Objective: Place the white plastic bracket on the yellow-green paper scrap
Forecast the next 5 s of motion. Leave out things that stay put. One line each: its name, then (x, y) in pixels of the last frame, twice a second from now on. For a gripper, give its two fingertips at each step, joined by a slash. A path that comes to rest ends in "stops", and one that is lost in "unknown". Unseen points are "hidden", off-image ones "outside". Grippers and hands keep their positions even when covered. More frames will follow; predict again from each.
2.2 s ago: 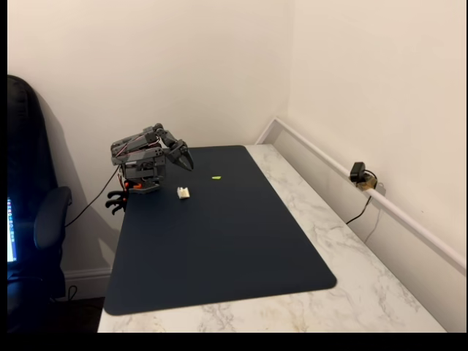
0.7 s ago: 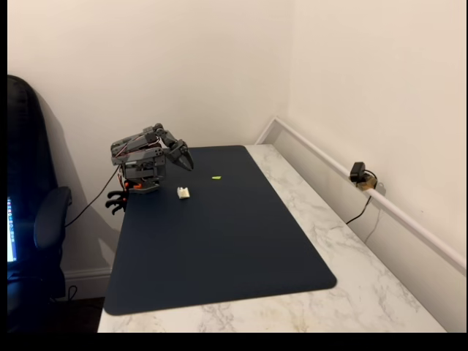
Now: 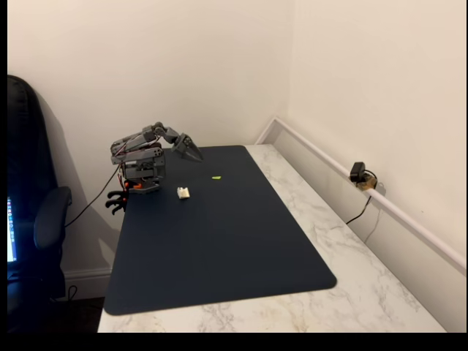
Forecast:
grey robot gripper: (201, 162)/(203, 160) (205, 154)/(207, 151) (203, 158)/(205, 156) (195, 167)/(201, 165) (197, 175)/(209, 172) (186, 178)/(202, 173) (178, 181)/(197, 174) (179, 186)/(198, 177) (179, 190)/(198, 181) (179, 194)/(198, 184) (176, 197)/(195, 187)

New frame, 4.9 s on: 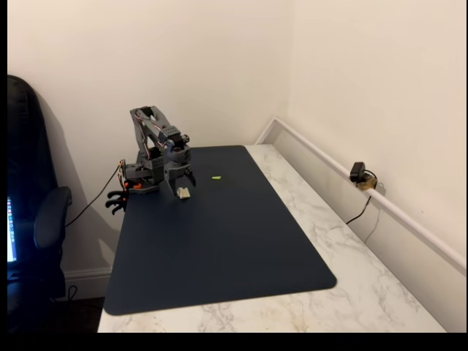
white plastic bracket: (184, 193) (181, 193) (170, 191) (170, 191) (170, 191) (170, 191) (171, 190) (178, 187) (201, 171) (214, 160) (217, 170)
grey robot gripper: (176, 197)/(195, 187) (176, 197)/(192, 189) (176, 197)/(178, 197) (171, 193)/(179, 189) (166, 191)/(179, 184) (167, 193)/(177, 188) (169, 194)/(176, 191) (175, 190)/(182, 188) (199, 175)/(207, 172) (212, 164)/(220, 161) (216, 173)/(223, 170)

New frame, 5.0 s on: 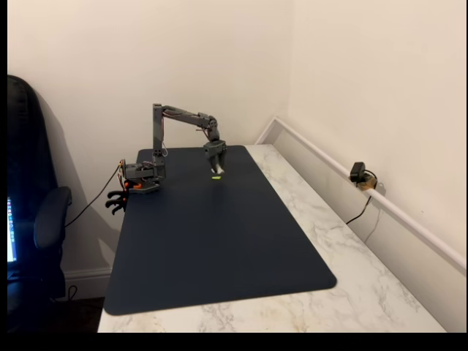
grey robot gripper: (216, 173)/(223, 170) (215, 174)/(221, 171) (213, 176)/(221, 171) (215, 165)/(223, 160) (209, 157)/(211, 155) (199, 165)/(201, 163) (194, 171)/(196, 170) (192, 174)/(194, 172) stops

